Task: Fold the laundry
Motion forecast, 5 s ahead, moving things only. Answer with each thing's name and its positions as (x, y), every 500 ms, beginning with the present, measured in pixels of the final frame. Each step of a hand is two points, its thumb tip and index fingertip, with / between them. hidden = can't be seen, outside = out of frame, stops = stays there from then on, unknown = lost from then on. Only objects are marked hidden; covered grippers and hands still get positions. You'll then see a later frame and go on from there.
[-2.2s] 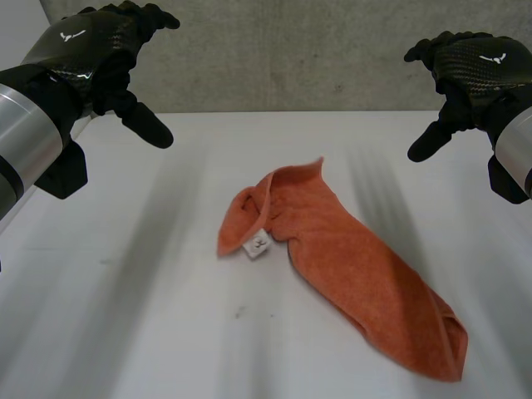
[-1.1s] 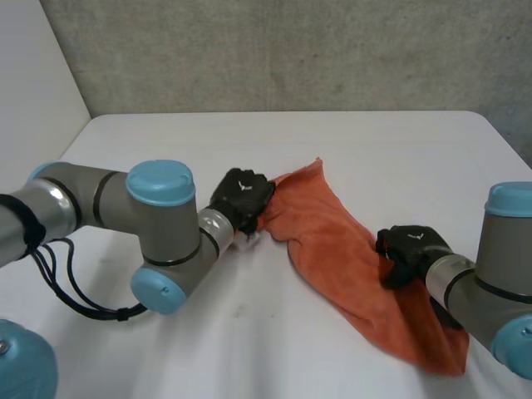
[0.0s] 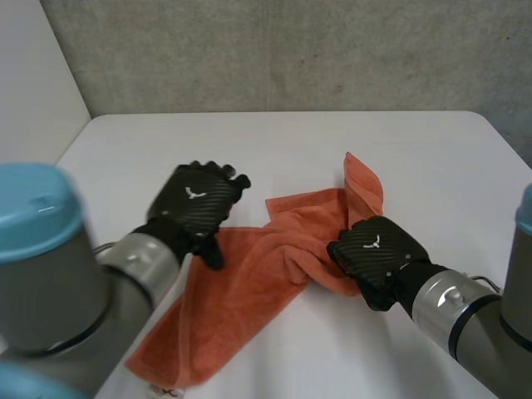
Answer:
orange towel: (259, 271) (258, 278) (268, 229) (251, 166) (247, 178) (287, 248) (258, 73) (283, 160) (289, 225) (291, 260) (290, 242)
left robot hand: (218, 265)/(247, 183) (238, 246)/(253, 209) (206, 126)/(213, 103) (166, 30)/(173, 12) (121, 73)/(122, 53) (127, 212)/(133, 195) outside (138, 208)/(145, 181) (125, 237)/(136, 210) (120, 252)/(135, 223) (143, 215)/(156, 185)
right robot hand: (362, 289)/(333, 254) (376, 264)/(344, 223) (400, 249)/(376, 181) (387, 286)/(372, 210) (472, 151)/(468, 135) (469, 213)/(457, 199) outside (426, 213)/(416, 185) (443, 236)/(425, 210) (450, 246)/(427, 221) (427, 214)/(411, 187)

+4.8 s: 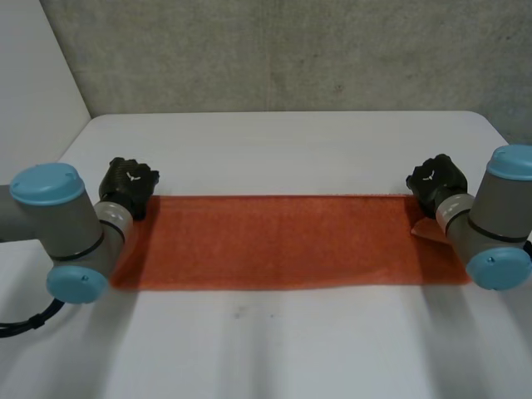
orange towel: (290, 242) (290, 242) (313, 239) (317, 235) (311, 239) (311, 239) (321, 235) (327, 234) stops
left robot hand: (141, 214)/(155, 185) (145, 217)/(157, 186) (136, 204)/(154, 148) (130, 217)/(145, 162) (131, 223)/(145, 166) (137, 224)/(151, 166) (140, 226)/(153, 167) (140, 229)/(155, 169) (142, 231)/(157, 170) (144, 232)/(159, 168) (144, 230)/(160, 164)
right robot hand: (427, 212)/(411, 185) (426, 216)/(411, 190) (446, 172)/(444, 109) (459, 176)/(459, 133) (452, 189)/(449, 142) (444, 235)/(438, 185) (477, 229)/(471, 190) (495, 216)/(494, 174) (504, 233)/(499, 182) (497, 226)/(492, 180) (494, 188)/(489, 175)

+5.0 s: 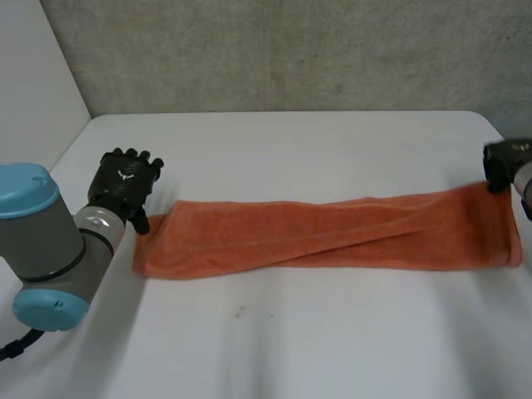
orange towel: (330, 234) (313, 218) (351, 175) (334, 196) (316, 217) (304, 237) (293, 251) (272, 258) (263, 260) stops
left robot hand: (144, 230)/(160, 164) (170, 193)/(187, 125) (216, 238)/(246, 177) (193, 243)/(218, 194) (171, 248)/(190, 211) (170, 254)/(189, 221) (186, 257)/(207, 222) (176, 256)/(194, 226) (171, 251)/(188, 223) (170, 244)/(186, 216) (169, 236)/(184, 210)
right robot hand: (494, 188)/(489, 175) (433, 96)/(428, 85) outside outside outside (371, 239)/(340, 186) (308, 253)/(268, 210) (349, 266)/(316, 230) (367, 265)/(340, 235) (368, 255)/(349, 230) (369, 246)/(357, 225)

